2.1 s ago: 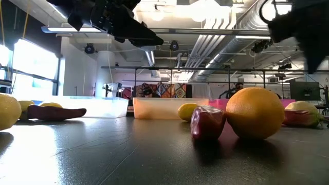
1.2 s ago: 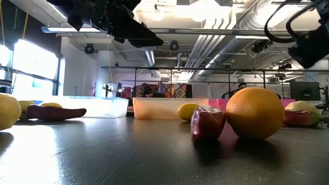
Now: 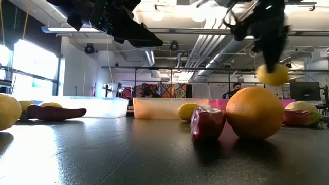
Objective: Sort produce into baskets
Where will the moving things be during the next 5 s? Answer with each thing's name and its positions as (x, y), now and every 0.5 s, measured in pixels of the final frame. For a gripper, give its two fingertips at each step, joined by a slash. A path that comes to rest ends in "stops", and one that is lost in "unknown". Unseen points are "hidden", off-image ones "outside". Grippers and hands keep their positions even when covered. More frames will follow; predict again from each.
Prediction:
yellow lemon: (272, 75) (258, 87) hidden hidden hidden hidden hidden hidden hidden hidden hidden
left gripper: (163, 42)/(160, 44) (163, 42)/(160, 44) (163, 42)/(160, 44) (163, 42)/(160, 44) (163, 42)/(160, 44) (163, 43)/(161, 46) (125, 57)/(125, 57) (87, 72)/(90, 70) (66, 84)/(69, 82) (45, 97)/(49, 94) (23, 110)/(35, 108)
right gripper: (270, 73)/(274, 70) (255, 85)/(262, 81) (253, 96)/(262, 93) (255, 105)/(264, 103) (252, 105)/(267, 102) (255, 89)/(259, 88) (238, 73)/(240, 73) (224, 63)/(226, 64) (223, 61)/(225, 62) (222, 58)/(224, 60) (222, 58)/(223, 60)

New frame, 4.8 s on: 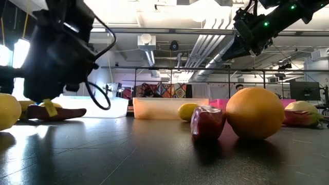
yellow lemon: (24, 110) (22, 109) (28, 102) (82, 89) (164, 58) (185, 51) (194, 40) (195, 31) (203, 28) (214, 38) (220, 67)
dark red pepper: (54, 113) (54, 113) (60, 113) (80, 114) stops
left gripper: (32, 101)/(40, 104) (15, 116)/(29, 111) (24, 104)/(34, 101) (74, 88)/(86, 82) (161, 53)/(151, 58) (184, 45)/(177, 55) (195, 32)/(188, 46) (196, 23)/(189, 38) (196, 26)/(191, 39) (196, 31)/(192, 42) (196, 33)/(192, 43)
right gripper: (222, 58)/(223, 60) (222, 58)/(223, 60) (224, 60)/(225, 62) (231, 71)/(232, 72) (229, 73)/(230, 76) (213, 63)/(213, 57) (199, 47)/(203, 34) (192, 36)/(199, 21) (199, 31)/(207, 20) (211, 39)/(216, 33) (221, 65)/(218, 63)

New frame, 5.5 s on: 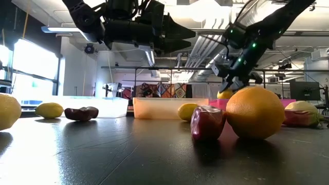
orange: (255, 113) (255, 113) (255, 113) (255, 113) (255, 113) (255, 113) (255, 113) (254, 113) (250, 113) (242, 108) (235, 85)
glossy red pepper: (208, 123) (208, 123) (208, 123) (208, 123) (208, 123) (208, 123) (208, 123) (206, 123) (200, 123) (191, 122) (190, 122)
left gripper: (196, 34)/(191, 45) (196, 35)/(191, 45) (196, 36)/(192, 46) (195, 38)/(191, 48) (195, 31)/(196, 41) (181, 36)/(185, 46) (172, 43)/(178, 52) stops
right gripper: (231, 91)/(220, 92) (232, 94)/(217, 95) (232, 97)/(215, 98) (226, 80)/(219, 78) (239, 73)/(237, 70) (257, 68)/(246, 74) (274, 68)/(245, 81) (279, 86)/(235, 91) (274, 97)/(230, 95) (259, 97)/(232, 96) (241, 78)/(233, 76)

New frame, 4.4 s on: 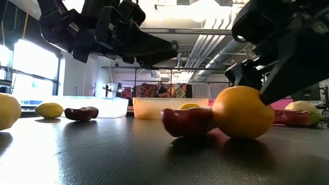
yellow lemon: (190, 112) (190, 112) (190, 112) (190, 112) (190, 112) (190, 112) (190, 112) (190, 112) (189, 112) (187, 112) (204, 91)
orange: (243, 113) (236, 89) (233, 84) hidden hidden hidden hidden hidden hidden hidden hidden
left gripper: (171, 45)/(177, 53) (171, 45)/(177, 53) (171, 45)/(177, 53) (171, 46)/(177, 54) (171, 47)/(178, 55) (172, 48)/(178, 56) (172, 49)/(178, 57) (168, 49)/(173, 57) (161, 50)/(166, 57) (160, 52)/(166, 59) (160, 53)/(165, 60)
right gripper: (263, 101)/(231, 100) (244, 82)/(233, 80) (234, 81)/(234, 78) (237, 97)/(235, 94) (239, 104)/(233, 102) (236, 100)/(229, 97) (230, 84)/(228, 82) (214, 83)/(211, 81) (192, 98)/(193, 96) (185, 110)/(190, 107) (203, 91)/(206, 87)

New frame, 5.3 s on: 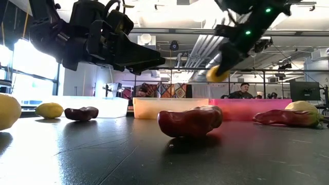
yellow lemon: (217, 75) (242, 87) (258, 97) (260, 99) hidden hidden hidden hidden hidden hidden hidden
left gripper: (160, 54)/(165, 61) (160, 54)/(165, 61) (160, 54)/(165, 61) (161, 54)/(165, 61) (161, 55)/(165, 62) (163, 57)/(166, 63) (160, 55)/(162, 60) (137, 50)/(131, 53) (92, 65)/(86, 63) (67, 85)/(68, 83) (57, 99)/(55, 96)
right gripper: (217, 76)/(218, 71) (240, 89)/(245, 84) (255, 98)/(262, 93) (256, 102)/(262, 97) (251, 105)/(262, 102) (247, 101)/(256, 99) (239, 90)/(240, 89) (229, 84)/(231, 84) (230, 80)/(232, 82) (231, 81)/(233, 83) (232, 83)/(234, 84)

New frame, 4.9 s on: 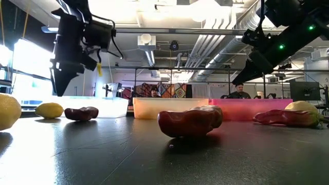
yellow lemon: (49, 110) (49, 110) (50, 110) (51, 109) (106, 92) (140, 54) (153, 50) (159, 38) (161, 33) (162, 28) (162, 24)
dark red pepper: (81, 114) (81, 114) (81, 114) (81, 114) (111, 115) (119, 115) stops
left gripper: (60, 97)/(58, 94) (49, 108)/(45, 102) (44, 115)/(41, 107) (43, 113)/(43, 107) (97, 97)/(104, 86) (134, 56)/(125, 67) (151, 54)/(142, 60) (157, 43)/(148, 49) (160, 38)/(152, 45) (162, 33)/(156, 42) (163, 30)/(158, 39)
right gripper: (232, 83)/(234, 84) (232, 83)/(234, 84) (232, 83)/(234, 84) (232, 83)/(234, 85) (220, 60)/(222, 62) (202, 39)/(204, 42) (170, 27)/(173, 37) (161, 23)/(168, 33) (160, 16)/(169, 27) (160, 17)/(168, 26) (159, 17)/(168, 25)

